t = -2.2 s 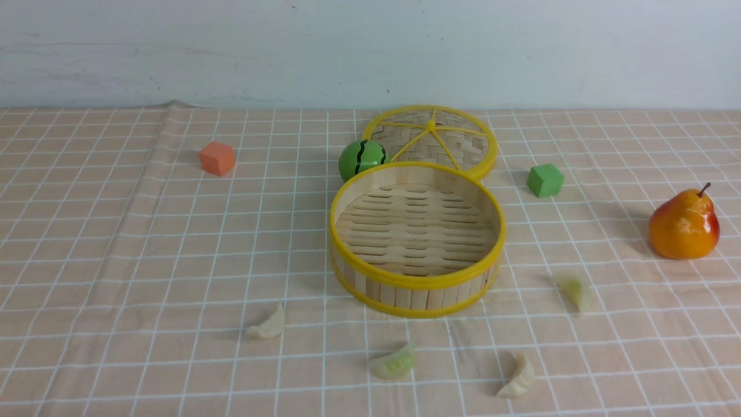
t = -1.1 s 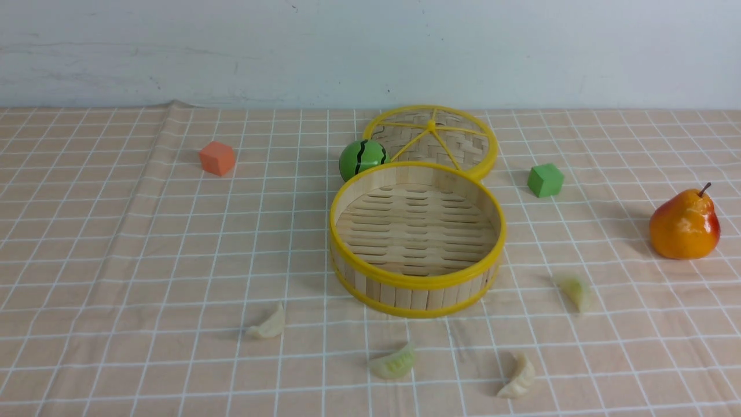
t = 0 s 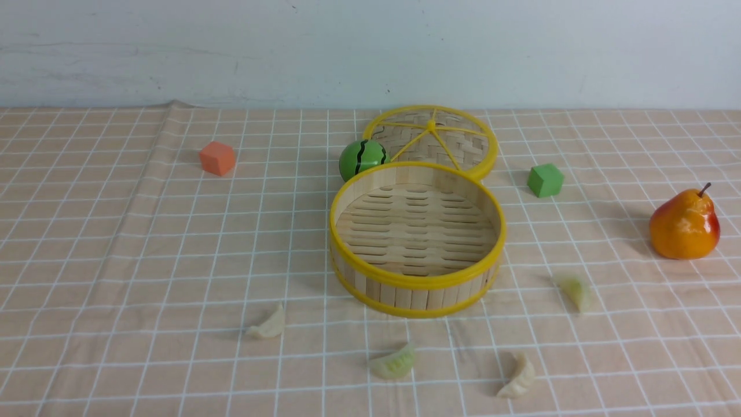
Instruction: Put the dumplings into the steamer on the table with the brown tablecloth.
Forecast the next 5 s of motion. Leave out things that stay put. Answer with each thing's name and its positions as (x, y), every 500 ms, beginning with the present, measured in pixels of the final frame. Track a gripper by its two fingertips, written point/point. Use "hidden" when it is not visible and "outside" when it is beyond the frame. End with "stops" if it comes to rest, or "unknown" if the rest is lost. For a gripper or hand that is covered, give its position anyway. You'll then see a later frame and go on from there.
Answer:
white dumpling: (267, 324) (267, 324) (267, 324) (267, 324) (267, 324) (272, 311) (336, 256) (423, 208) (423, 226) (429, 228) hidden
robot's left gripper: outside outside/(45, 401) (48, 359)/(48, 359) (173, 329)/(178, 331) (238, 307)/(285, 327) (269, 322)/(288, 328) (350, 208)/(372, 213) (430, 214)/(449, 215) (388, 183)/(439, 184) (353, 205)/(403, 221) (393, 336)/(428, 373)
robot's right gripper: outside outside outside outside outside outside outside outside outside/(652, 414) outside outside

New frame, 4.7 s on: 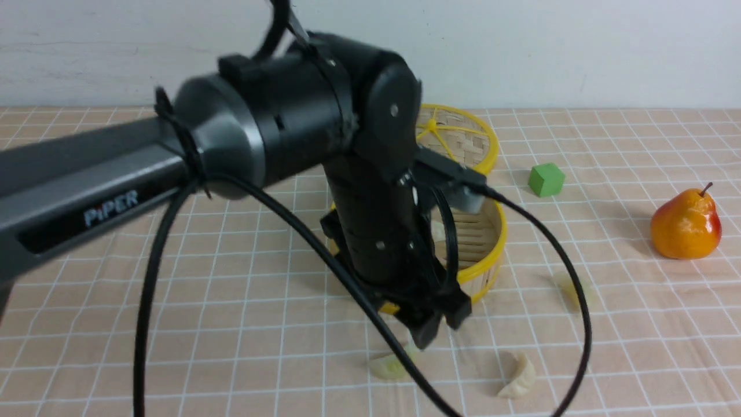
green dumpling: (394, 363) (394, 363) (390, 343) (380, 296) (370, 248) (365, 219) (365, 219) (365, 219) (365, 219) hidden (365, 219)
white dumpling: (518, 378) (518, 378) (518, 378) (518, 378) (518, 378) (514, 363) (507, 326) (499, 289) (453, 228) (393, 257) (384, 254)
robot's left gripper: (378, 302)/(421, 333) (386, 352)/(417, 389) (380, 358)/(396, 372) (390, 182)/(410, 186) (358, 211)/(383, 214) (346, 133)/(384, 136) outside (144, 3)/(144, 3) (18, 142)/(18, 142) (12, 157)/(12, 157) (8, 159)/(8, 159)
robot's right gripper: outside outside outside (714, 375)/(721, 370) (661, 393)/(669, 387) (553, 366)/(593, 354) (490, 375)/(541, 370) (516, 380)/(536, 376) (441, 230)/(458, 226) (380, 263)/(401, 255) (421, 163)/(464, 141)

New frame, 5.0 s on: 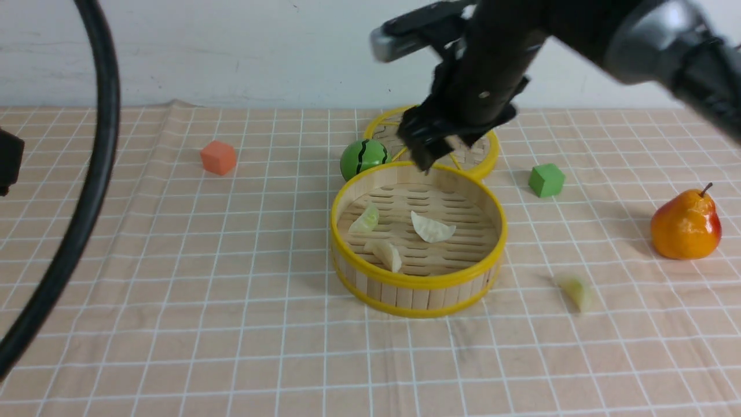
green dumpling: (574, 291) (577, 293) (567, 259) (543, 215) (496, 232) (449, 249) (431, 256) stops
robot's left gripper: (8, 159)/(8, 159) (10, 155)/(10, 155) (17, 156)/(17, 156) (16, 154)/(19, 155) outside outside outside/(3, 395) outside outside stops
robot's right gripper: (421, 163)/(464, 141) (574, 271)/(617, 255) (566, 295)/(589, 287) (509, 197)/(526, 190) (422, 262)/(439, 253) (433, 183)/(461, 170) (562, 133)/(562, 133) (684, 137)/(684, 137) (686, 146)/(688, 145) outside outside

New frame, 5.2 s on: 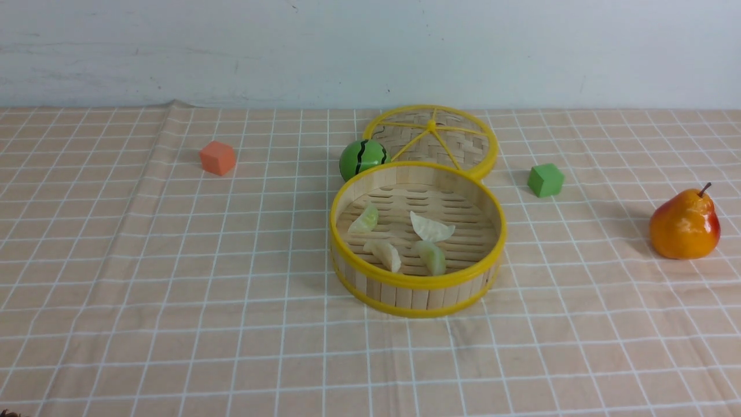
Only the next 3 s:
robot's left gripper: outside outside outside (7, 410)/(7, 410) outside stops

